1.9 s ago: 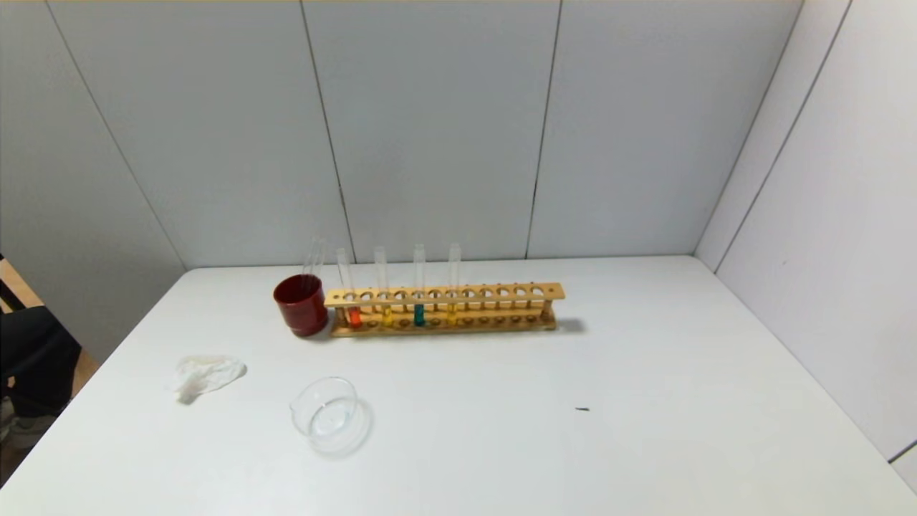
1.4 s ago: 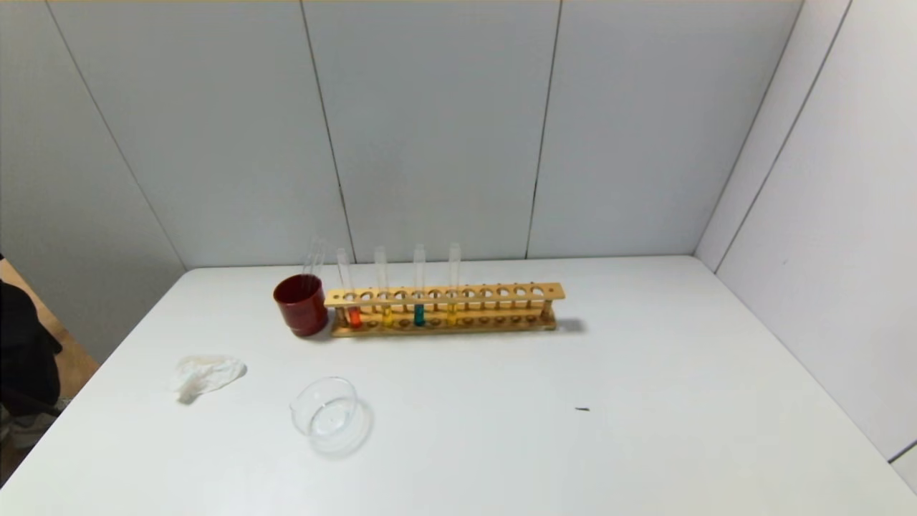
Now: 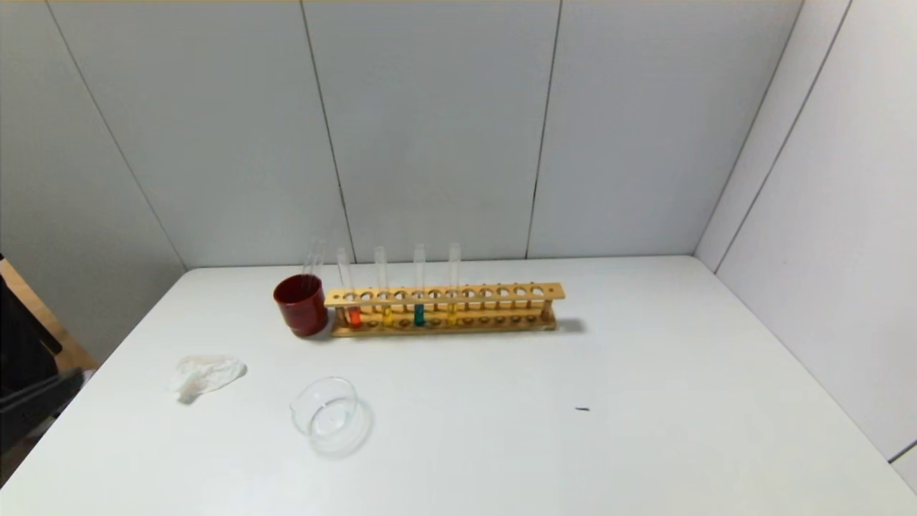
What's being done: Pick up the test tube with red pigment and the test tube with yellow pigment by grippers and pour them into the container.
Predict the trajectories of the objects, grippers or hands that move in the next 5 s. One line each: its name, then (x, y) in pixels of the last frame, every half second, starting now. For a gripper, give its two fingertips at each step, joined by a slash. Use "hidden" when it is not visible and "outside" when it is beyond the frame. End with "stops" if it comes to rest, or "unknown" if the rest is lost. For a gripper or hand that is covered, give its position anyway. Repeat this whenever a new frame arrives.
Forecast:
test tube with red pigment: (348, 288) (348, 288) (348, 288) (348, 288) (348, 288) (348, 288) (347, 288) (329, 251) (311, 214) (258, 249) (225, 294)
robot's left gripper: outside/(81, 371) (194, 257)/(260, 267) (276, 267)/(330, 274) (302, 271)/(351, 276) (316, 270)/(363, 274) (329, 278)/(366, 282) (351, 280)/(358, 281) (346, 264)/(354, 265) (317, 205)/(325, 206) (264, 217)/(274, 220) (237, 285)/(246, 292)

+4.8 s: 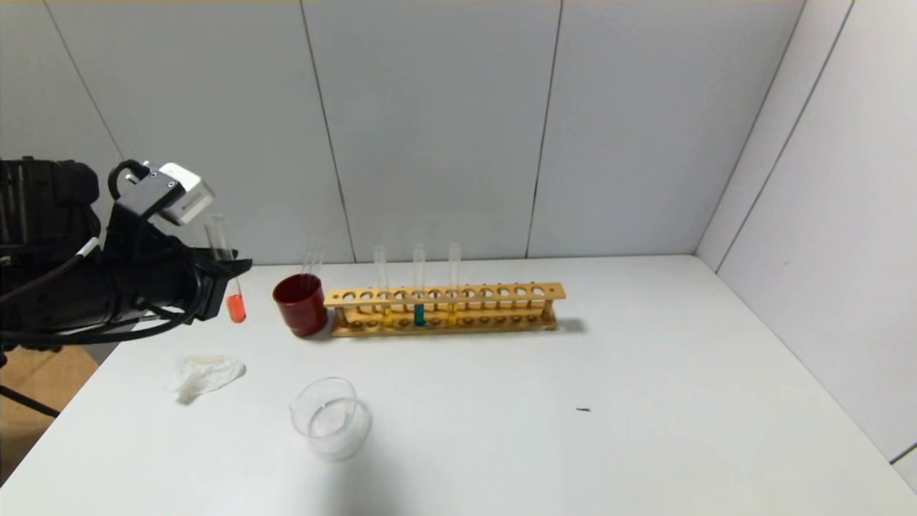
test tube with red pigment: (226, 269) (228, 310) (245, 312) (272, 320) (271, 330) (274, 332) (280, 331) (288, 334) (291, 327) (293, 320) (296, 313)
robot's left gripper: (238, 260)/(248, 265) (240, 304)/(247, 313) (262, 298)/(267, 308) (283, 315)/(286, 326) (287, 325)/(288, 336) (290, 328)/(289, 339) (297, 329)/(295, 339) (304, 333)/(302, 342) (305, 328)/(303, 337) (309, 323)/(306, 331) (311, 318)/(308, 325)

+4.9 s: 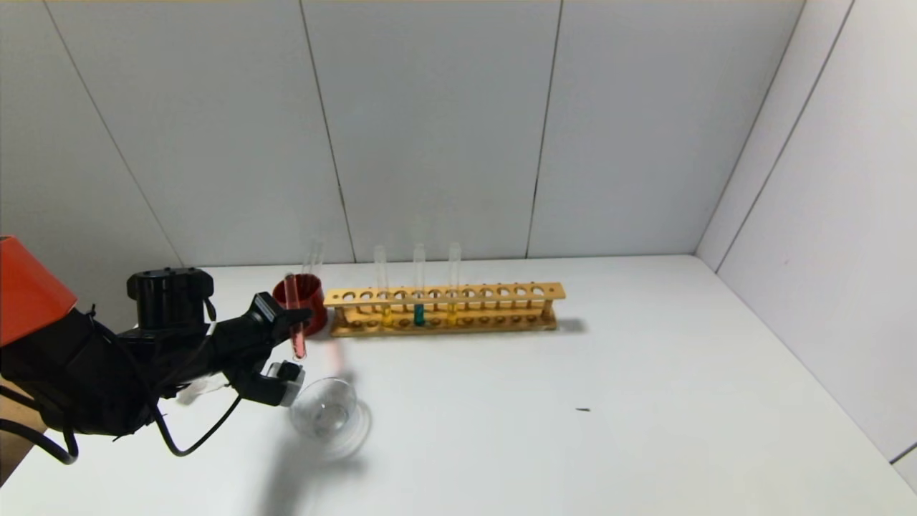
test tube with red pigment: (295, 315) (299, 308) (302, 300) (305, 291) (298, 275) (293, 271) (261, 276) (209, 279) (209, 294) (213, 302) (231, 283)
robot's left gripper: (311, 319)/(308, 326) (315, 315)/(311, 322) (317, 305)/(314, 312) (320, 295)/(316, 301) (315, 280)/(311, 286) (313, 277)/(309, 282) (276, 275)/(274, 283) (207, 273)/(214, 283) (212, 300)/(224, 303) (219, 286)/(230, 287) (232, 235)/(242, 235)

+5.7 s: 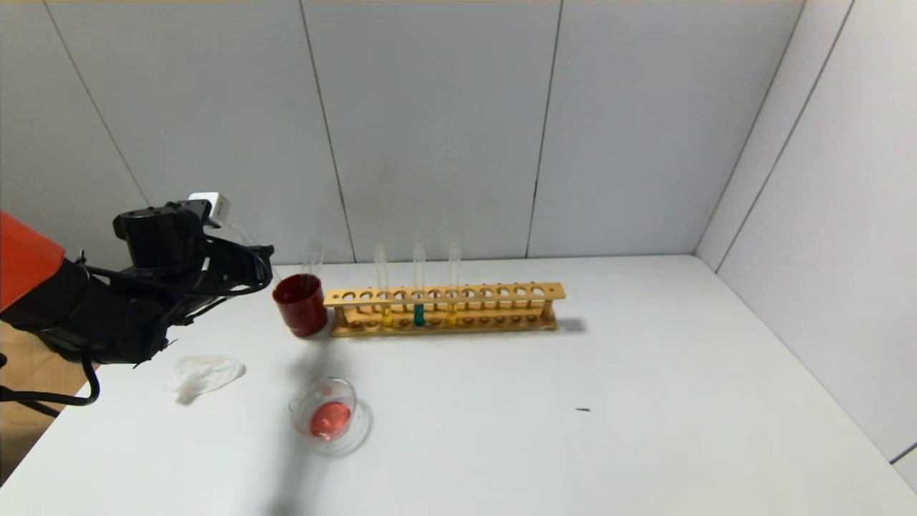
test tube with red pigment: (258, 257) (277, 267) (284, 274) (286, 275) (292, 281) (295, 284) (298, 286) stops
robot's left gripper: (263, 252)/(271, 251) (280, 254)/(288, 254) (285, 260)/(293, 260) (285, 257)/(293, 258) (285, 257)/(296, 257) (271, 255)/(312, 256) (252, 233)/(305, 236) (225, 275)/(286, 278) (214, 306)/(280, 310) (263, 292)/(324, 301) (310, 275)/(365, 282)

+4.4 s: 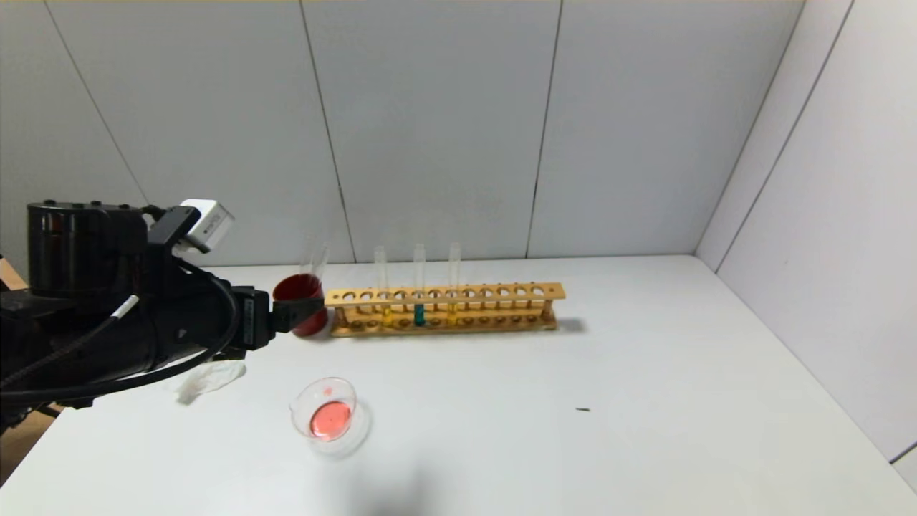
test tube with yellow pigment: (384, 287) (384, 287) (384, 287) (384, 287) (384, 287) (383, 287) (378, 267) (361, 229) (310, 218) (270, 229) (267, 251)
robot's left gripper: (253, 295)/(316, 304) (301, 277)/(357, 285) (336, 266)/(387, 273) (352, 265)/(399, 271) (361, 272)/(398, 277) (383, 273)/(391, 275) (383, 264)/(390, 265) (371, 212)/(379, 214) (318, 198)/(326, 201) (281, 219)/(287, 227) (278, 251)/(281, 262)

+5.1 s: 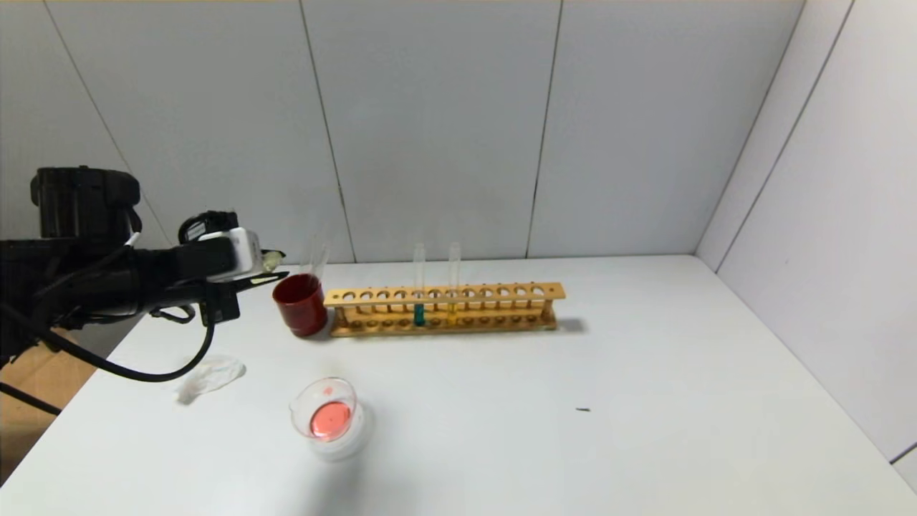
test tube with yellow pigment: (269, 261) (274, 297) (278, 298) (284, 307) (290, 314) (296, 314) (303, 315) (307, 313) (306, 305) (304, 296) (304, 291)
robot's left gripper: (281, 261)/(283, 272) (286, 288)/(285, 299) (293, 298)/(292, 309) (295, 317)/(293, 326) (307, 318)/(305, 327) (312, 325)/(309, 333) (321, 329)/(318, 337) (322, 322)/(318, 329) (321, 314)/(317, 320) (320, 303)/(316, 309) (318, 302)/(314, 307)

